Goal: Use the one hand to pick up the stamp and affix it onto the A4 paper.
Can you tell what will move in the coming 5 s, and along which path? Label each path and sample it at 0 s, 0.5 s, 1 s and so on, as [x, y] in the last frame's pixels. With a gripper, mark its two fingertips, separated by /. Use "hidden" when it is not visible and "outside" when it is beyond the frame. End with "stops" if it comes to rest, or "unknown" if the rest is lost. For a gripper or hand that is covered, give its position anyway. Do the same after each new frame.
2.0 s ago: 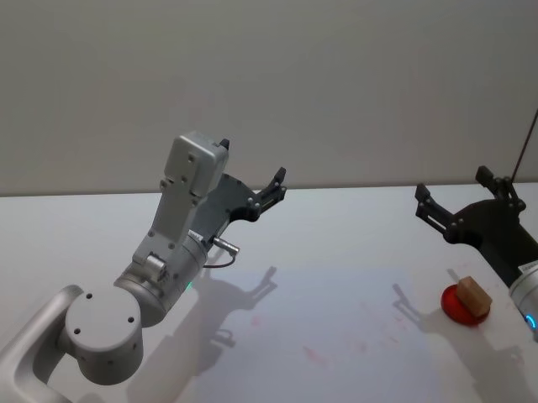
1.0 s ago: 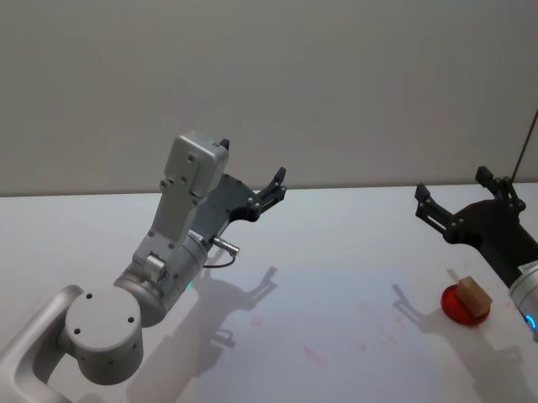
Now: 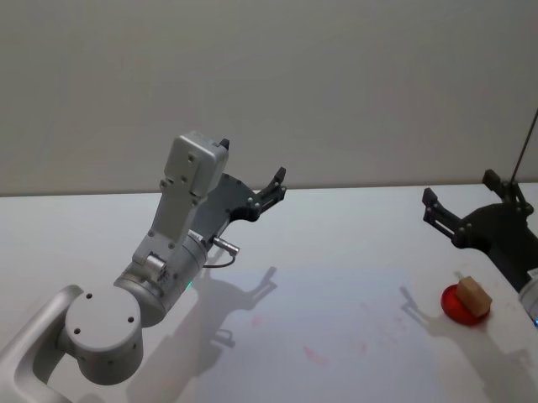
robot's right gripper: [429, 196]/[486, 178] [446, 226]/[501, 204] [465, 250]/[518, 226] [481, 270]/[534, 247] [476, 292]/[526, 268] [463, 296]/[512, 272] [451, 301]/[499, 276] [451, 303]/[499, 279] [452, 306]/[500, 283] [461, 302]/[491, 287] [475, 300]/[486, 294]

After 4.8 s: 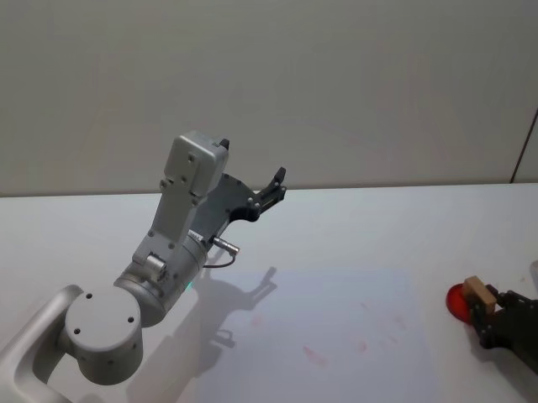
wooden block stamp: [478, 296] [481, 296] [479, 292] [477, 287] [460, 281] [422, 273] [388, 288] [365, 316] [358, 333] [358, 338] [361, 338]
robot's right gripper: [471, 299]/[487, 292] [476, 300]/[488, 295] [477, 303]/[488, 298] [476, 300]/[487, 295] [461, 275]/[473, 271] [421, 268]/[433, 262] [382, 293]/[392, 287] [357, 323]/[368, 316] [352, 339]/[362, 333] [354, 344]/[364, 337] [357, 345]/[367, 339]

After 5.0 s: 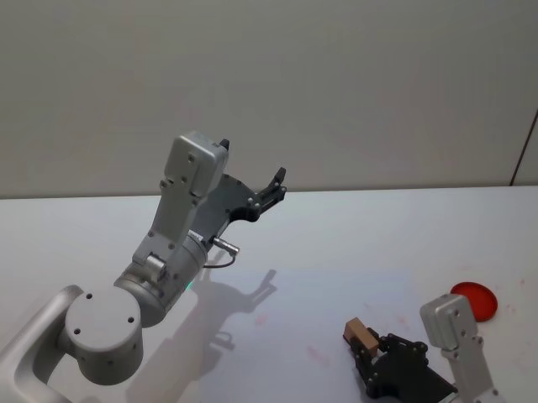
wooden block stamp: [361, 338] [362, 337] [361, 331] [347, 302] [382, 285] [428, 270] [475, 256] [494, 265] [514, 275] [500, 285] [488, 290]
robot's right gripper: [357, 345]/[367, 339] [359, 349]/[370, 342] [357, 343]/[367, 337] [340, 310]/[351, 304] [355, 283]/[367, 277] [409, 265]/[421, 259] [468, 262]/[480, 257] [506, 268]/[518, 263] [509, 280]/[520, 275] [495, 290]/[506, 285] [482, 294]/[494, 288]

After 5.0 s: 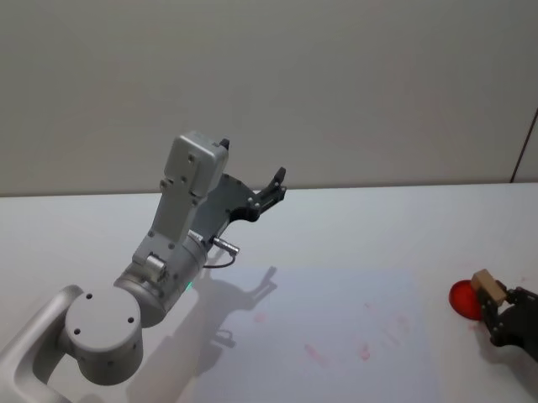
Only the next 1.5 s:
robot's right gripper: [482, 294]/[494, 288] [476, 298]/[487, 293] [469, 298]/[484, 292] [457, 292]/[496, 277]

